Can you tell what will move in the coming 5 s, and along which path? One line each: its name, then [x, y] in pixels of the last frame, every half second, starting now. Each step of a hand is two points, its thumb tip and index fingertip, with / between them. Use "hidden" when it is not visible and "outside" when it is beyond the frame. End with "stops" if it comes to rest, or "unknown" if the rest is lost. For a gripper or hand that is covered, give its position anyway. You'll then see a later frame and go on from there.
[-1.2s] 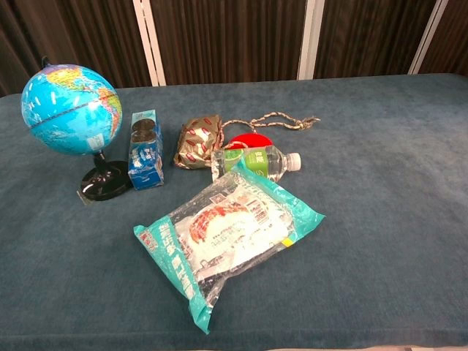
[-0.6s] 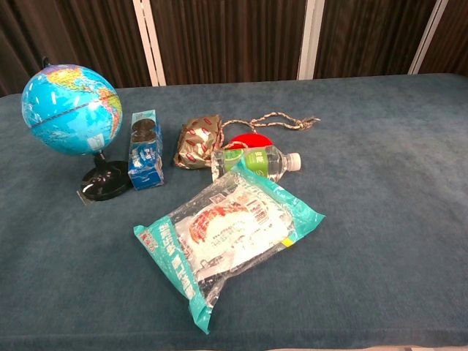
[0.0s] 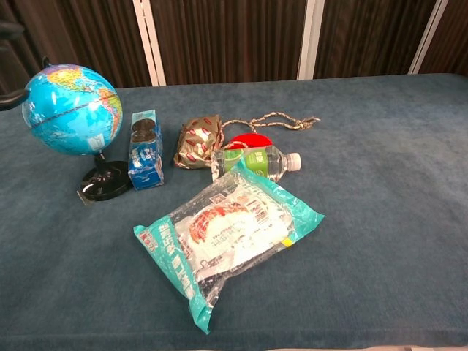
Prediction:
blue desk globe: [76, 120] [77, 120] [77, 120] [79, 119] [80, 117] [78, 120] [78, 120] [78, 120] [78, 120] [79, 120] [84, 114]
left robot hand: [28, 93]/[23, 29] [62, 92]/[56, 34] [63, 96]/[55, 39] [50, 99]/[42, 43] [35, 106]/[25, 49] [21, 113]/[9, 59] outside [48, 76]/[38, 14] [81, 92]/[73, 30] [64, 97]/[56, 34] [58, 99]/[46, 41]

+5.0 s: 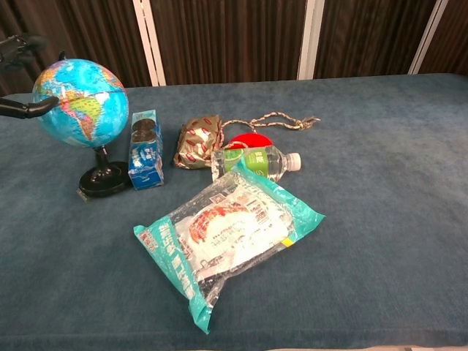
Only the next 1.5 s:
left robot hand: [58, 99]/[46, 41] [48, 100]/[37, 43] [40, 102]/[30, 47] [32, 105]/[21, 53]

